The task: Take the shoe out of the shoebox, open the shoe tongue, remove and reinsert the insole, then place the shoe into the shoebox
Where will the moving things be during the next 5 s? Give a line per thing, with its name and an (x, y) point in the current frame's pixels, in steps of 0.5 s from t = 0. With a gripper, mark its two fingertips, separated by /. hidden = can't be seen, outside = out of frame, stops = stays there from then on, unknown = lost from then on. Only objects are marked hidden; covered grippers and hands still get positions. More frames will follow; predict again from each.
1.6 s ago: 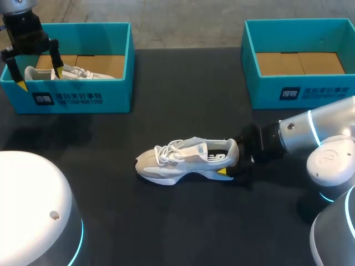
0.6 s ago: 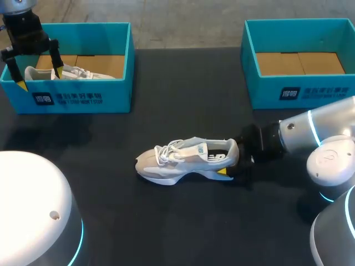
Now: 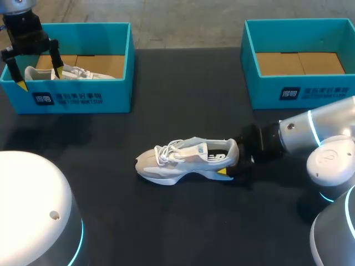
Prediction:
robot's left gripper: (57, 78)/(28, 89) (59, 75)/(35, 90) (81, 73)/(72, 89) (112, 73)/(113, 95) (120, 76)/(119, 99) (120, 76)/(119, 99) (120, 81)/(132, 101) (119, 93)/(145, 107) (131, 115)/(162, 123) (155, 128)/(186, 136) (170, 135)/(200, 142)

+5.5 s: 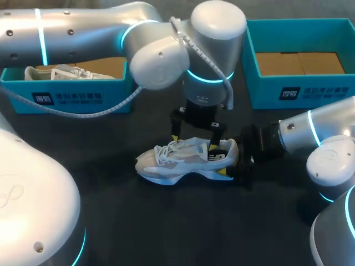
robot's left gripper: (179, 139)/(208, 146) (181, 143)/(210, 150) (173, 144)/(201, 152) (174, 144)/(185, 146) (172, 140)/(173, 140) (142, 146)/(143, 146) (135, 157)/(136, 157) (136, 158)/(149, 160) (145, 133)/(172, 144) (163, 112)/(179, 130) (186, 121)/(187, 126)

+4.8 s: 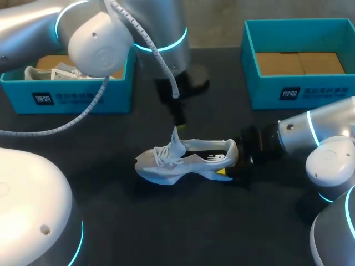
robot's left gripper: (175, 116)/(180, 126) (198, 134)/(198, 134) (201, 145)/(201, 145) (205, 145)/(205, 145) (205, 156)/(205, 157) (200, 166)/(200, 166) (201, 164)/(198, 171) (201, 163)/(197, 170) (198, 164)/(198, 165) (196, 162)/(196, 163) (193, 156)/(193, 157)

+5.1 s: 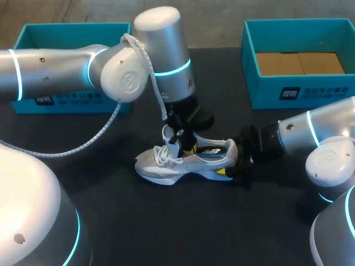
blue and black insole: (189, 157) (191, 155) (193, 153) (195, 154) (195, 154) (195, 154) (195, 154) (195, 154) (196, 153) (196, 152) (198, 149)
robot's left gripper: (192, 155)/(192, 155) (192, 149)/(192, 150) (198, 145)/(197, 146) (206, 146)/(202, 152) (211, 146)/(205, 156) (210, 147)/(205, 158) (211, 148)/(207, 162) (214, 146)/(210, 160) (214, 152)/(214, 153) (212, 151)/(211, 151) (207, 147)/(207, 148)

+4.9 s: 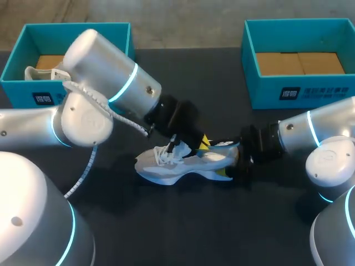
blue and black insole: (196, 151) (202, 144) (211, 128) (219, 109) (222, 100) (221, 100) (220, 101) (218, 104) (216, 109) (214, 114) (214, 120)
robot's left gripper: (208, 148)/(208, 149) (208, 139)/(208, 140) (219, 117)/(218, 118) (230, 96)/(229, 97) (234, 92)/(233, 93) (235, 91)/(234, 92) (232, 80)/(232, 81) (226, 80)/(226, 80) (216, 86)/(216, 87) (213, 88)/(212, 88) (210, 91)/(209, 91)

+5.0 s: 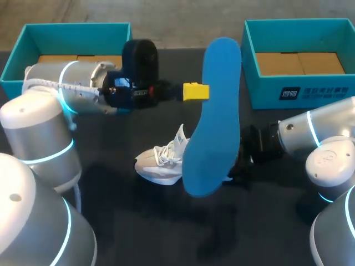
robot's right gripper: (217, 172)/(216, 152) (217, 172)/(216, 152) (217, 172)/(216, 152) (217, 172)/(216, 152) (217, 174)/(216, 151) (219, 171)/(219, 147) (220, 161)/(221, 137) (222, 158)/(223, 134) (220, 155)/(224, 131) (219, 153)/(222, 128) (215, 154)/(216, 130)

